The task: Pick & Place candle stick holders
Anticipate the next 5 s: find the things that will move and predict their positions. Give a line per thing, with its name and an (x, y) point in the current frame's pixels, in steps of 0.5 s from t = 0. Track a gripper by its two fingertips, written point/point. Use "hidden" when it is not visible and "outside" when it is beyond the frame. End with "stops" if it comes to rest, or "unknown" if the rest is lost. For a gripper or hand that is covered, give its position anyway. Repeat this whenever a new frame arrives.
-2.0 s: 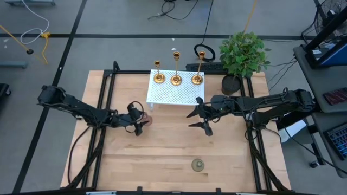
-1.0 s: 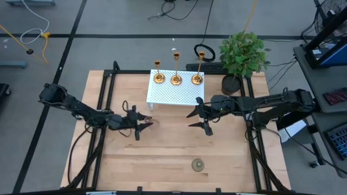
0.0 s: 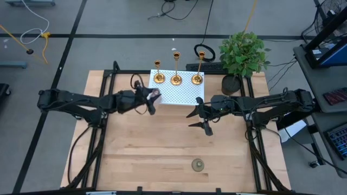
pink glass candle holder: (156, 97) (159, 92) stops
green glass candle holder: (198, 165) (198, 165) (198, 165) (198, 165) (198, 165) (198, 165) (198, 165) (197, 164) (195, 160) (189, 141) (181, 112)
robot's left gripper: (158, 90)/(161, 94) (161, 85)/(163, 89) (160, 83)/(163, 90) (159, 83)/(163, 90) (151, 84)/(155, 91) (148, 88)/(151, 96) stops
robot's right gripper: (188, 125)/(187, 118) (188, 125)/(187, 118) (188, 125)/(187, 118) (193, 138)/(190, 130) (198, 150)/(193, 141) (207, 165)/(200, 155) (202, 172)/(194, 162) (199, 173)/(193, 165) (194, 165)/(191, 161) (184, 144)/(182, 139) (172, 105)/(172, 100)

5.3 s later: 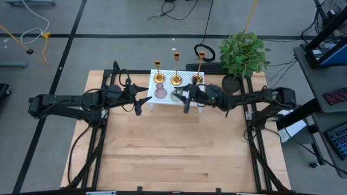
robot's right gripper: (173, 93)/(175, 88) (172, 91)/(174, 86) (171, 92)/(174, 86) (171, 92)/(174, 84) (171, 92)/(174, 83) (174, 91)/(177, 80) (188, 108)/(190, 97) (203, 106)/(209, 97) (209, 108)/(215, 101) (213, 113)/(219, 108) (218, 112)/(225, 109)

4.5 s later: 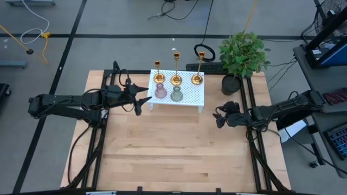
clear glass candle holder: (222, 107) (222, 107) (222, 107) (222, 107) (222, 107) (220, 103) (213, 99) (204, 95) (197, 96) (193, 95) (193, 94)
robot's right gripper: (213, 113)/(219, 108) (218, 112)/(225, 109) (220, 106)/(226, 104) (217, 104)/(223, 101) (218, 103)/(221, 101) (216, 100)/(218, 98) (215, 90)/(218, 88) (205, 88)/(207, 85) (192, 92)/(195, 88) (188, 93)/(190, 89) (188, 91)/(191, 87)

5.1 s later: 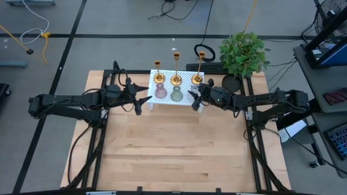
robot's left gripper: (149, 88)/(152, 96) (149, 88)/(152, 96) (149, 88)/(152, 96) (147, 89)/(150, 97) (136, 93)/(136, 94) (126, 96)/(126, 96) (128, 100)/(128, 101) (134, 105)/(134, 106) (135, 108)/(135, 108) stops
robot's right gripper: (188, 91)/(191, 87) (188, 91)/(192, 86) (189, 88)/(194, 81) (193, 90)/(198, 82) (202, 96)/(203, 93) (206, 104)/(206, 104) (214, 112)/(214, 112) (215, 114)/(215, 114) (215, 116)/(215, 116) stops

